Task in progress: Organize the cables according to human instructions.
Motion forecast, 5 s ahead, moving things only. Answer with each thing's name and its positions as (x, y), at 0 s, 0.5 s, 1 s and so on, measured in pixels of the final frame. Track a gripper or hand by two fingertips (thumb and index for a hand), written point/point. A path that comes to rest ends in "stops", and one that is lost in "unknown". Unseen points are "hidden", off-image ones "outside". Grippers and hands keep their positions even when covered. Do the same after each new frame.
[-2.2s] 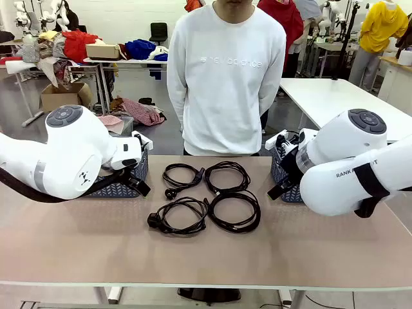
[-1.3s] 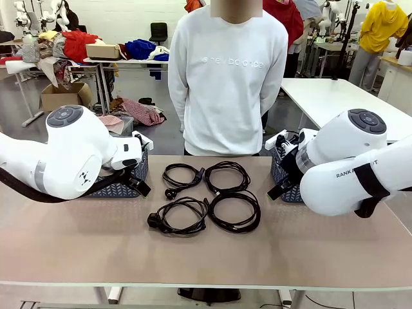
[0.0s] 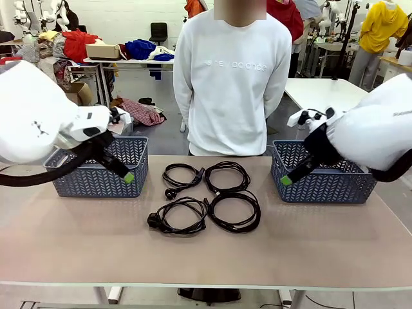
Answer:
hand on the left: outside outside outside outside outside (182, 157)/(179, 164) (149, 116)/(142, 119) (130, 137)/(118, 150) (133, 136)/(123, 148) (132, 137)/(123, 149) outside
robot's left gripper: (130, 180)/(114, 167) (118, 168)/(107, 157) (109, 162)/(100, 152) (109, 163)/(100, 152) (109, 163)/(99, 153) (109, 163)/(100, 153) (109, 163)/(100, 153) (109, 163)/(100, 153) (109, 163)/(100, 153) (118, 167)/(110, 155) (148, 187)/(146, 168)
robot's right gripper: (299, 170)/(284, 182) (316, 162)/(305, 171) (323, 160)/(314, 167) stops

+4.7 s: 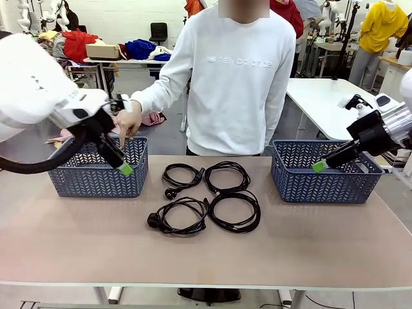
robot's left gripper: (130, 173)/(124, 157) (157, 197)/(158, 177) (166, 215)/(169, 192) (167, 217)/(170, 194) (168, 218)/(171, 195) (171, 233)/(177, 209) (175, 242)/(181, 218) (174, 244)/(180, 221) (175, 244)/(179, 224) (177, 240)/(179, 230) (178, 235)/(178, 235)

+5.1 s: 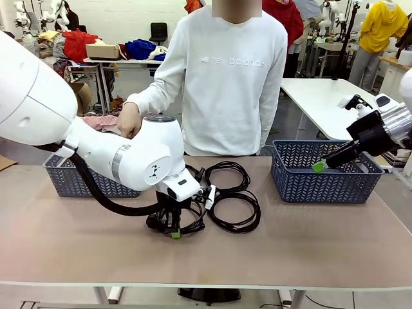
coiled black power cable with plug: (178, 216) (178, 209) (173, 173) (158, 154) (152, 147) (148, 146) (130, 142) (118, 141) (115, 144) (113, 147) (112, 167)
hand on the left: (133, 138)/(123, 150) (133, 137)/(123, 149) outside (218, 142)/(214, 147) (214, 144)/(210, 149) (195, 152)/(191, 156) (184, 153)/(181, 160) outside outside outside outside
robot's left gripper: (178, 235)/(179, 233) (179, 226)/(180, 222) (174, 188)/(174, 184) (159, 165)/(159, 161) (154, 159)/(154, 156) (155, 160)/(155, 157) (130, 152)/(130, 149) (114, 154)/(115, 151) (117, 157)/(118, 154) (112, 158)/(112, 155) (109, 161)/(111, 151)

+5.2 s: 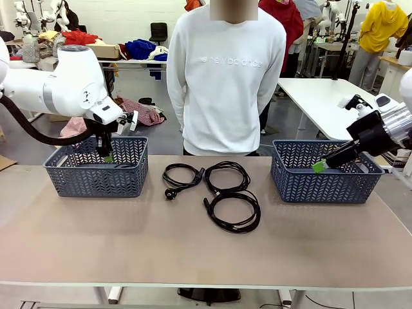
hand on the right: outside outside outside outside outside outside outside outside (266, 141)/(273, 149) (296, 138)/(310, 150) (304, 138)/(318, 150)
robot's left gripper: (108, 162)/(110, 149) (106, 165)/(109, 149) (108, 165)/(110, 148) (108, 165)/(111, 148) (128, 157)/(129, 140) (147, 173)/(147, 155) (149, 182)/(148, 163) stops

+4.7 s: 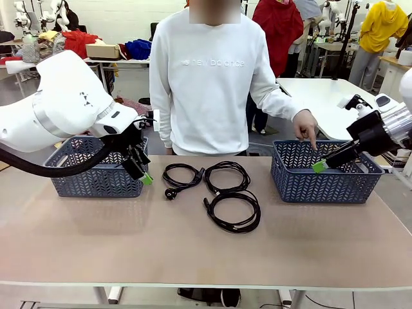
hand on the left: (171, 161)/(169, 167) (176, 160)/(174, 166) (182, 160)/(179, 166) (182, 160)/(180, 166) stops
robot's right gripper: (324, 162)/(315, 169) (324, 162)/(314, 170) (298, 170)/(287, 179) (272, 178)/(258, 190) (261, 182)/(246, 194) (261, 181)/(246, 194) (250, 188)/(235, 200) (235, 200)/(218, 213) (226, 207)/(208, 220) (225, 212)/(207, 227) (223, 213)/(206, 227)

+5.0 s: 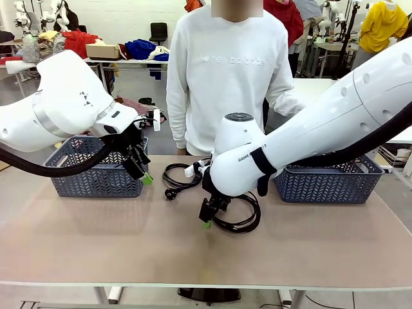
large coiled black cable: (234, 212) (232, 210) (230, 208) (227, 206) (236, 198) (247, 174) (277, 143) (307, 134) (320, 137) (320, 146) (316, 168)
robot's right gripper: (223, 213)/(206, 227) (220, 217)/(208, 227) (214, 219)/(211, 221) (214, 219)/(212, 221) (224, 216)/(222, 218) (243, 193)/(242, 195) (276, 161)/(276, 164) (309, 151)/(309, 153) (319, 154)/(319, 156) (319, 163)/(319, 165) (316, 163)/(315, 170)

